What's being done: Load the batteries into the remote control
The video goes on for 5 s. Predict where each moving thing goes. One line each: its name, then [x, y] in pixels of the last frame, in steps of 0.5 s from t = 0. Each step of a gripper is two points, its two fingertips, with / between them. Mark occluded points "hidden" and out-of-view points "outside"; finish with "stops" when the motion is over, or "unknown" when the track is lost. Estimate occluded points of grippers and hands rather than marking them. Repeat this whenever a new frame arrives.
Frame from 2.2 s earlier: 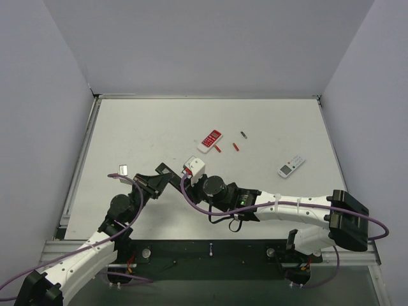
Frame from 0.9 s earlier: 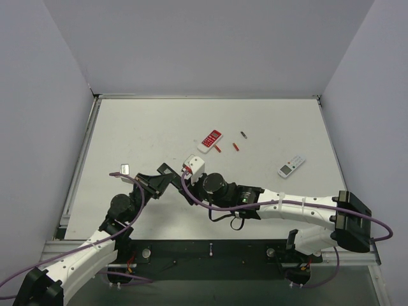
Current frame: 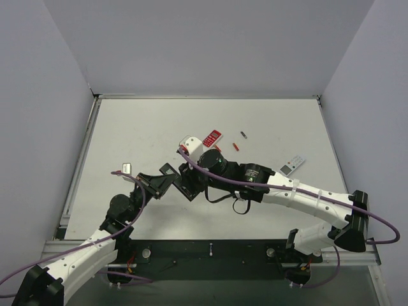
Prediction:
robot's right gripper: [181, 181]/[186, 176] [185, 188]/[189, 184] [184, 190]/[187, 187] [184, 190]/[186, 187] [184, 191]/[186, 189] [183, 190]/[185, 188] [182, 190]/[183, 188] [182, 192]/[183, 190] [181, 194]/[183, 191] [184, 189]/[185, 187] [181, 189]/[184, 187]

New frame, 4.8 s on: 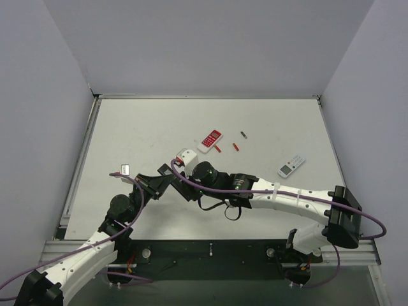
black remote control: [176, 182] [176, 182] [177, 182] [180, 184] [180, 184] [179, 184] [178, 183] [177, 183] [178, 186] [179, 189] [180, 190]
robot's left gripper: [173, 175]/[173, 174] [173, 175]/[173, 174] [174, 175]/[175, 174] [176, 176]/[177, 176] [177, 176]/[177, 176] [177, 177]/[177, 176] [176, 176]/[177, 176] [173, 176]/[174, 175] [175, 180]/[176, 179] stops
robot's right gripper: [182, 188]/[183, 187] [181, 191]/[185, 186] [182, 187]/[188, 179] [186, 192]/[190, 188] [185, 192]/[188, 189] [185, 193]/[187, 191] [184, 193]/[186, 191] [183, 192]/[184, 191] [185, 195]/[186, 194] [186, 202]/[187, 201] [191, 194]/[194, 192]

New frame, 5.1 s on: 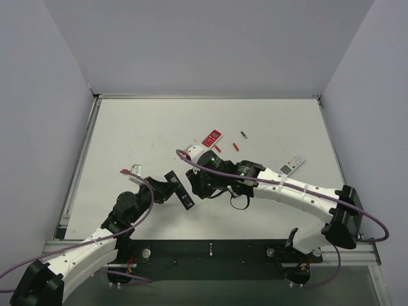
black remote control: [180, 190] [178, 189] [177, 187] [177, 186] [178, 185] [178, 183] stops
black battery cover: hidden [234, 189] [234, 189] [229, 190] [221, 191] [214, 191] hidden hidden hidden hidden hidden
robot's left gripper: [177, 183]/[178, 182] [175, 181]/[176, 181] [174, 180]/[175, 179] [174, 181]/[175, 180] [174, 181]/[176, 180] [173, 176]/[174, 175] [172, 174]/[172, 173] stops
robot's right gripper: [194, 191]/[199, 187] [232, 189]/[248, 185] [234, 195]/[247, 192] [230, 197]/[240, 193] [229, 199]/[236, 195] [208, 193]/[215, 187] [189, 198]/[195, 191] [190, 201]/[196, 194] [188, 201]/[194, 193] stops

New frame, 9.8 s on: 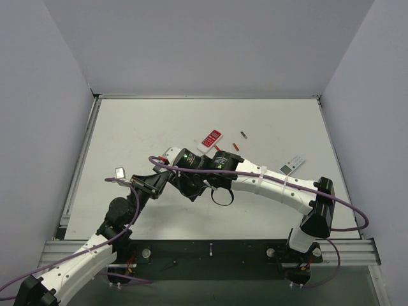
robot's right gripper: [187, 194]/[193, 187] [185, 194]/[190, 186] [185, 195]/[191, 187] [185, 196]/[191, 188] [185, 197]/[191, 189] [184, 197]/[191, 189] [183, 198]/[191, 188] [185, 189]/[190, 183] [181, 189]/[185, 184] stops

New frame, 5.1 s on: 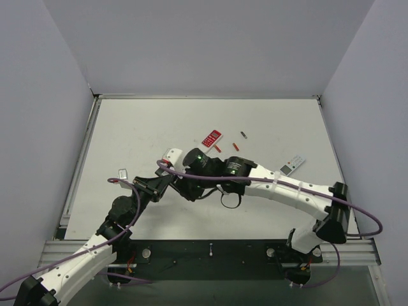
black remote control: [175, 183] [177, 185] [181, 189] [182, 191] [182, 191] [183, 191] [182, 191] [182, 193] [183, 194] [180, 190] [175, 183]
robot's left gripper: [170, 177]/[170, 175] [173, 179]/[173, 178] [177, 184]/[177, 183] [177, 185]/[178, 183] [178, 185]/[178, 183] [178, 185]/[178, 183] [178, 185]/[178, 183] [178, 187]/[178, 185] [178, 188]/[178, 186] [177, 189]/[178, 187] [177, 185]/[179, 184]
robot's right gripper: [182, 194]/[185, 188] [188, 210]/[187, 197] [195, 217]/[189, 199] [197, 221]/[188, 198] [195, 218]/[187, 199] [193, 215]/[186, 198] [191, 212]/[185, 196] [192, 212]/[186, 198] [191, 212]/[186, 200] [189, 213]/[185, 201] [189, 210]/[186, 193]

